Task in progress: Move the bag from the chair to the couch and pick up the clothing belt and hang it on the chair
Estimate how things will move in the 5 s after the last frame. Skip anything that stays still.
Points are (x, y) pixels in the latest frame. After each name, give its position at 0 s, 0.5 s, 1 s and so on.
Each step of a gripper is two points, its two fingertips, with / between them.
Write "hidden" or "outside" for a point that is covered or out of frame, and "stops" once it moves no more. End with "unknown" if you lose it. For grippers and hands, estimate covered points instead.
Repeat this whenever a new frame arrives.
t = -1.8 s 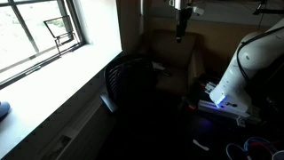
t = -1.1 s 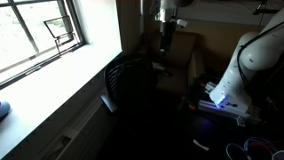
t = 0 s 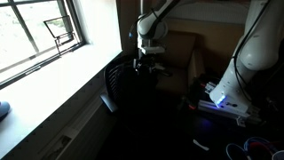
black backpack: (137, 88) (137, 88) (137, 88) (137, 88) (137, 88) (137, 88) (137, 88) (137, 88) (137, 88) (139, 75) (141, 59)
robot gripper: (137, 74)/(151, 72) (134, 75)/(150, 75) (133, 69)/(149, 70) (132, 63)/(147, 67) (129, 62)/(143, 67) (127, 62)/(140, 68) (126, 64)/(139, 70) (128, 67)/(137, 71) (131, 67)/(135, 69) (136, 52)/(139, 53) (143, 30)/(145, 31)

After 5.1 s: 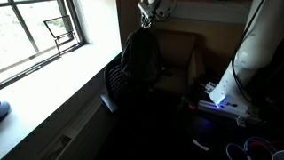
black backpack: (141, 56) (158, 41) (164, 38) (173, 36) (176, 36) (181, 46) (178, 51) (175, 42) (170, 40) (168, 37) (173, 31)
robot gripper: (143, 28)/(146, 28) (161, 11)/(163, 11) (168, 9)/(170, 9) (178, 8)/(179, 8) (182, 10)/(183, 11) (187, 23)/(189, 23) (181, 28)/(183, 29) (179, 18)/(181, 19) (174, 12)/(176, 13) (171, 6)/(172, 7) (170, 2)/(172, 3)

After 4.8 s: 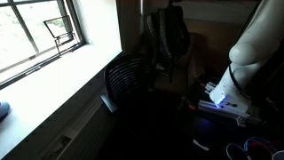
black backpack: (169, 33) (180, 27) (190, 18) (194, 9) (186, 17) (174, 44) (174, 57) (176, 60) (174, 60) stops
robot gripper: (170, 2)/(172, 3) outside outside outside outside (181, 17)/(182, 18) (178, 35)/(179, 36) (173, 40)/(178, 42) (171, 35)/(179, 38) (169, 30)/(178, 34) (164, 29)/(172, 32)

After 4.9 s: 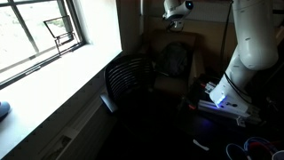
robot gripper: (167, 28)/(175, 32) (158, 30)/(165, 31) (148, 33)/(154, 31) (145, 34)/(148, 28) (135, 39)/(134, 31) (130, 41)/(127, 33) (134, 53)/(126, 45) (141, 67)/(125, 61) (148, 77)/(130, 73) (159, 93)/(141, 92) (158, 97)/(141, 95)

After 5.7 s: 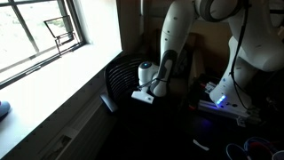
robot gripper: (154, 105)/(138, 100) (150, 107)/(136, 101) (148, 111)/(136, 104) (146, 115)/(137, 106) (144, 116)/(139, 106) (142, 120)/(138, 110) (140, 121)/(139, 111) (139, 120)/(141, 110) (140, 119)/(140, 110) (141, 120)/(139, 112) (140, 118)/(138, 114)

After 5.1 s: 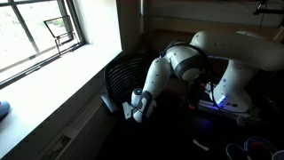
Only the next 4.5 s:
dark clothing belt: (143, 117) (143, 117) (143, 112) (143, 107) (145, 105) (146, 102) (147, 85) (148, 68) (157, 51) (163, 44)
robot gripper: (140, 118)/(138, 114) (139, 115)/(138, 113) (140, 100)/(140, 98) (143, 86)/(142, 84) (147, 83)/(146, 82) (150, 80)/(150, 78) (151, 56)/(150, 54) (151, 32)/(150, 31) (168, 16)/(167, 14) (178, 7)/(177, 6)

